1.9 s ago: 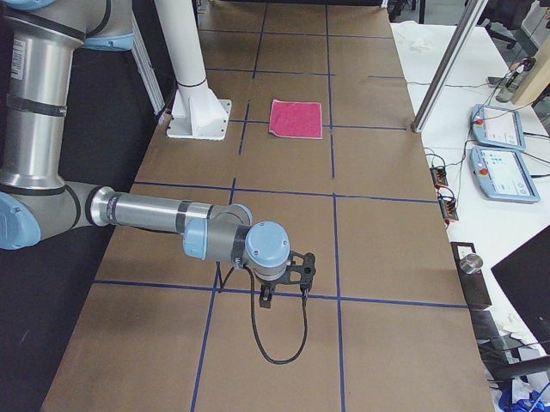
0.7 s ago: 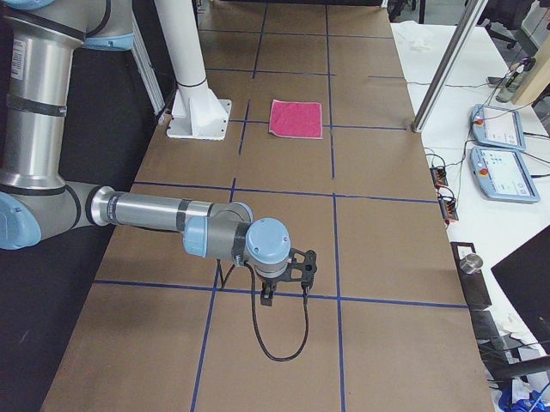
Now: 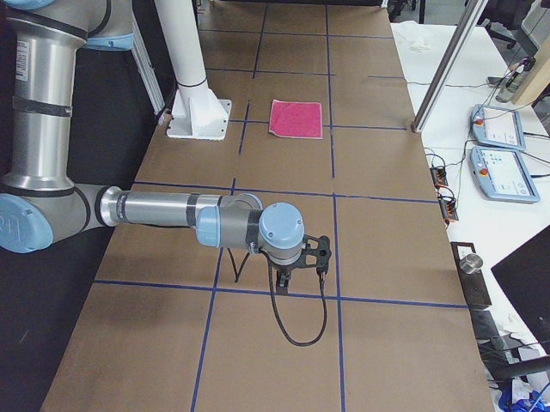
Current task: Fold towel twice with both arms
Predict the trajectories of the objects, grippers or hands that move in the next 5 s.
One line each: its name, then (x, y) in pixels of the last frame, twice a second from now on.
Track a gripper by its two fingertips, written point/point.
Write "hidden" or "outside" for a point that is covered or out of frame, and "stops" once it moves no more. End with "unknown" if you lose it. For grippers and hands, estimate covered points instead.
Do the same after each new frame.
robot's left gripper: outside (311, 9)/(312, 15) (298, 44)/(302, 52) (280, 78)/(286, 88) (277, 96)/(280, 102) (276, 98)/(279, 103) stops
robot's right gripper: (288, 253)/(285, 284) (317, 225)/(317, 255) (325, 185)/(325, 212) (319, 145)/(316, 167) (312, 130)/(306, 150) (311, 129)/(305, 149) (310, 129)/(305, 149) (310, 129)/(304, 149) (307, 130)/(301, 150) (291, 125)/(282, 142) (279, 124)/(269, 138)

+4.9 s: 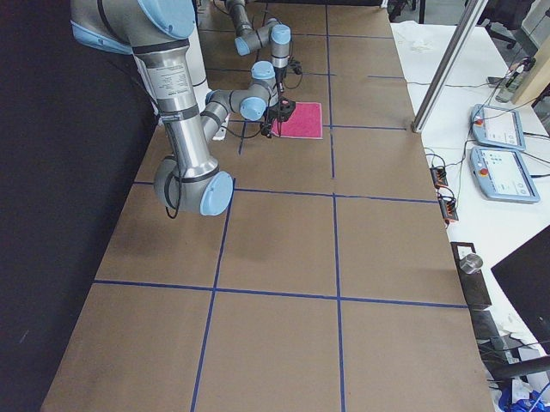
pink and grey towel: (296, 119) (296, 119) (296, 119) (296, 119) (298, 118) (300, 117) (303, 116) (307, 115) (309, 116) (312, 116) (315, 118)
robot's left gripper: (277, 101)/(277, 101) (277, 101)/(277, 101) (277, 101)/(277, 101) (277, 101)/(277, 101) (278, 101)/(278, 101) (284, 97)/(284, 97) (292, 95)/(292, 95) (302, 95)/(302, 95) (308, 98)/(308, 98) (313, 99)/(313, 99) (315, 101)/(316, 101)
robot's right gripper: (279, 123)/(270, 138) (277, 126)/(269, 138) (277, 127)/(270, 138) (275, 132)/(273, 135) (274, 132)/(273, 132) (282, 130)/(282, 130) (294, 127)/(294, 128) (302, 124)/(302, 124) (312, 124)/(311, 124) (321, 127)/(321, 127) (327, 129)/(327, 129)

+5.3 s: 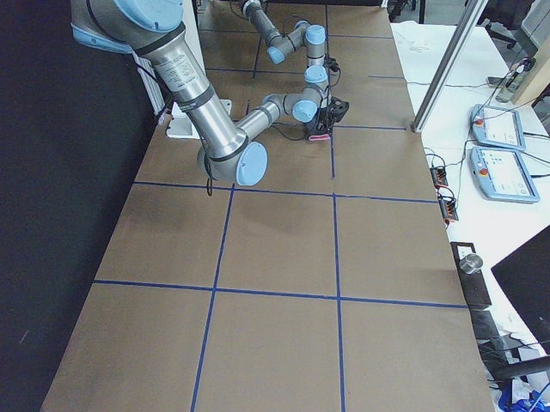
robot's left gripper: (316, 101)/(316, 101) (316, 99)/(319, 102) (316, 92)/(324, 100) (304, 99)/(314, 106) (303, 103)/(309, 107) (303, 102)/(308, 106) (303, 103)/(307, 106) (303, 104)/(306, 107) (306, 104)/(306, 104) (311, 96)/(311, 96) (319, 105)/(319, 106)
robot's right gripper: (329, 131)/(329, 132) (331, 133)/(330, 134) (336, 125)/(328, 138) (346, 126)/(335, 141) (346, 127)/(336, 142) (347, 128)/(336, 143) (345, 129)/(335, 144) (346, 130)/(336, 145) (348, 132)/(338, 148) (348, 142)/(338, 159) (340, 148)/(331, 168)

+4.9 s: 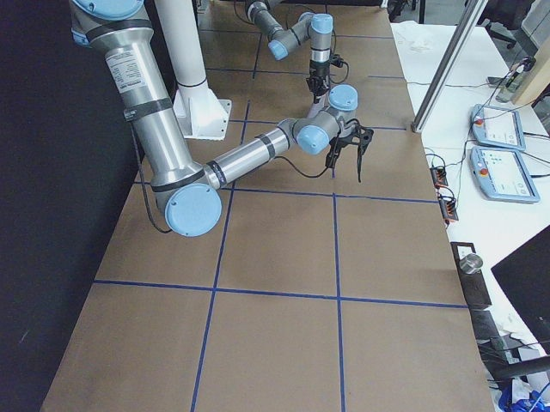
pink and grey towel: (320, 120) hidden hidden hidden hidden hidden (322, 132) stops
robot's left gripper: (317, 103)/(318, 103) (330, 122)/(330, 122) (325, 135)/(326, 135) (319, 130)/(328, 136) (316, 98)/(326, 104) (313, 57)/(317, 64) (320, 16)/(320, 23) outside outside stops
robot's right gripper: (341, 148)/(332, 167) (332, 157)/(323, 176) (331, 160)/(322, 180) (331, 161)/(323, 181) (332, 167)/(325, 188) (326, 196)/(325, 221) (314, 228)/(318, 256) (293, 241)/(294, 271) (293, 245)/(292, 276) (291, 252)/(289, 283) (287, 264)/(285, 296)

